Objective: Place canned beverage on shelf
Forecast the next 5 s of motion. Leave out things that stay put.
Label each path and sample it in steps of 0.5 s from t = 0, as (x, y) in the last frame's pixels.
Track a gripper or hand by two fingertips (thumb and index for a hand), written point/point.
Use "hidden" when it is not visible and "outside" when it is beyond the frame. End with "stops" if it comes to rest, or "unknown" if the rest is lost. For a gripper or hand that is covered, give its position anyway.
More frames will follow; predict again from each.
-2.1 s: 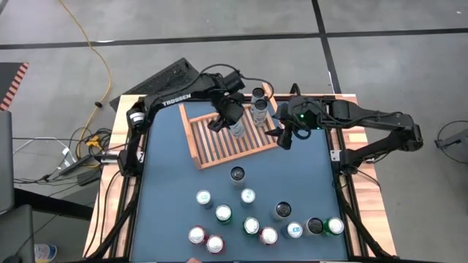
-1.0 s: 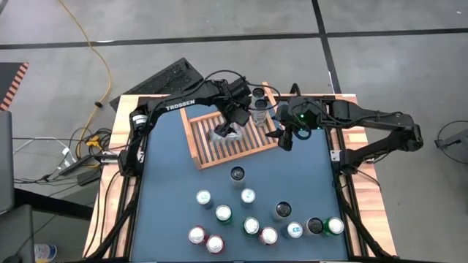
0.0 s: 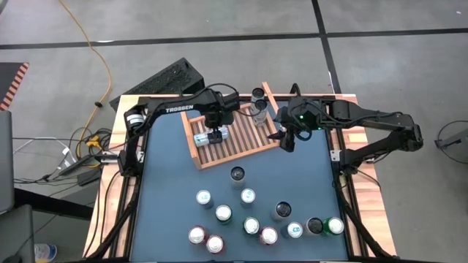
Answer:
slim silver can: (211, 137) (211, 137) (212, 137) (217, 134) (223, 119) (233, 108) (255, 113) (264, 119) (268, 121) stops
robot's left gripper: (213, 125)/(215, 137) (209, 130)/(211, 142) (202, 138)/(204, 149) (205, 127)/(204, 137) (209, 97)/(203, 105) (228, 97)/(220, 103) (254, 98)/(247, 104) (264, 104)/(256, 108) (266, 100)/(258, 103) stops
robot's right gripper: (271, 133)/(274, 122) (271, 133)/(274, 122) (272, 134)/(274, 122) (271, 133)/(274, 121) (271, 133)/(274, 121) (281, 119)/(285, 107) (281, 112)/(284, 103) (271, 115)/(274, 108) (270, 121)/(272, 114) (268, 123)/(270, 116) (264, 125)/(266, 119)

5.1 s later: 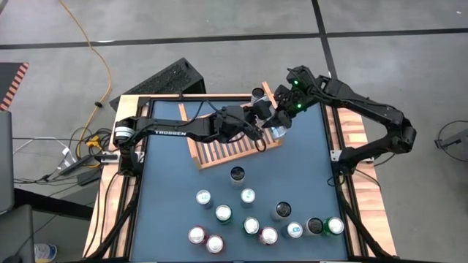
slim silver can: (270, 119) (269, 118) (265, 110) (263, 111) (261, 117) (261, 121) (258, 126) (254, 130) (254, 133) (254, 134) (246, 125)
robot's left gripper: (270, 100)/(262, 103) (266, 93)/(259, 100) (253, 84)/(253, 99) (241, 88)/(238, 105) (242, 94)/(238, 112) (246, 100)/(240, 119) (248, 102)/(241, 121) (247, 110)/(238, 127) (248, 115)/(238, 132) (248, 119)/(240, 132) (248, 115)/(241, 128)
robot's right gripper: (264, 124)/(266, 120) (263, 122)/(264, 117) (262, 112)/(262, 107) (261, 115)/(260, 109) (258, 122)/(257, 116) (259, 128)/(257, 122) (257, 132)/(255, 127) (252, 136)/(251, 131) (252, 138)/(250, 133) (253, 138)/(251, 133) (257, 131)/(255, 124)

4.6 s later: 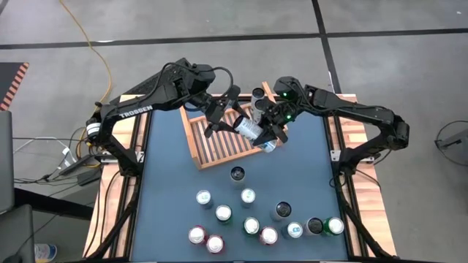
slim silver can: (254, 134) (244, 122) (230, 118) (220, 130) (223, 134) stops
robot's left gripper: (248, 119)/(240, 132) (247, 113)/(240, 126) (234, 111)/(226, 122) (222, 124)/(214, 133) (227, 128)/(218, 138) (230, 124)/(221, 137) (219, 98)/(215, 115) (199, 80)/(201, 100) (192, 80)/(195, 99) stops
robot's right gripper: (253, 139)/(251, 133) (262, 128)/(260, 121) (275, 115)/(277, 106) (267, 123)/(269, 114) (267, 123)/(268, 114) (267, 123)/(268, 113) (245, 123)/(246, 111) (223, 133)/(224, 121) (223, 133)/(224, 120) (223, 137)/(224, 124) (225, 133)/(225, 127)

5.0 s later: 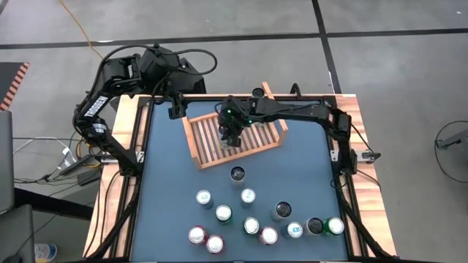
slim silver can: (224, 137) (246, 127) (259, 123) (263, 124) (264, 125) stops
robot's left gripper: (192, 80)/(195, 100) (191, 81)/(194, 101) (191, 81)/(194, 100) (191, 79)/(194, 98) (190, 78)/(194, 97) (191, 77)/(194, 97) (190, 77)/(194, 96) (190, 78)/(195, 97) (195, 97)/(198, 116) (200, 109)/(201, 129) (196, 117)/(194, 137)
robot's right gripper: (225, 133)/(225, 127) (245, 125)/(244, 118) (261, 124)/(259, 117) (263, 124)/(261, 118) (263, 123)/(261, 117) (264, 125)/(262, 119) (267, 127)/(264, 114) (268, 118)/(267, 103) (293, 166)/(292, 150) (284, 199)/(281, 182) (281, 210)/(278, 193)

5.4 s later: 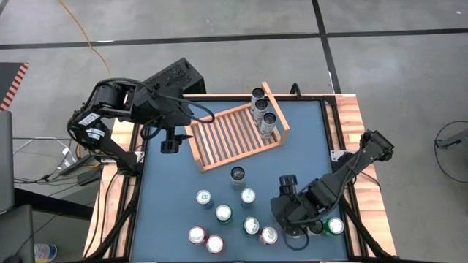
slim silver can: hidden hidden hidden hidden hidden (250, 122) (245, 111) (241, 100) (241, 102) stops
robot's left gripper: (194, 115)/(193, 136) (194, 115)/(193, 136) (194, 113)/(194, 134) (194, 113)/(193, 134) (190, 110)/(189, 131) (186, 108)/(184, 129) (182, 102)/(182, 124) (177, 90)/(181, 111) stops
robot's right gripper: (283, 214)/(280, 197) (283, 214)/(280, 197) (285, 214)/(281, 198) (281, 209)/(279, 202) (275, 181)/(274, 173) (266, 134)/(265, 127) (244, 108)/(242, 101) (248, 94)/(246, 87) (243, 98)/(241, 92) (245, 101)/(242, 95) (243, 104)/(241, 98)

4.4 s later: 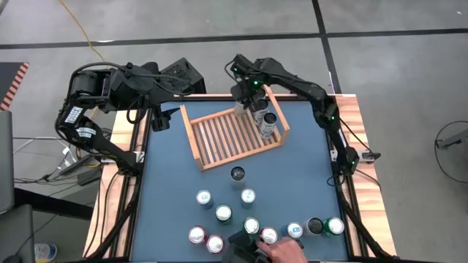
human hand: (266, 258)/(258, 243) (266, 258)/(258, 242) (266, 257)/(259, 241) (267, 256)/(260, 240) (269, 253)/(262, 232) (269, 255)/(264, 235) (272, 258)/(269, 237) (272, 259)/(270, 237) (272, 260)/(269, 237) outside outside
robot's right gripper: (243, 101)/(241, 95) (243, 104)/(241, 98) (244, 103)/(242, 97) (244, 104)/(242, 98) (245, 105)/(244, 94) (247, 104)/(245, 95) (249, 104)/(249, 96) (250, 102)/(250, 94) (248, 106)/(249, 95) (247, 103)/(248, 93) (257, 108)/(259, 96)

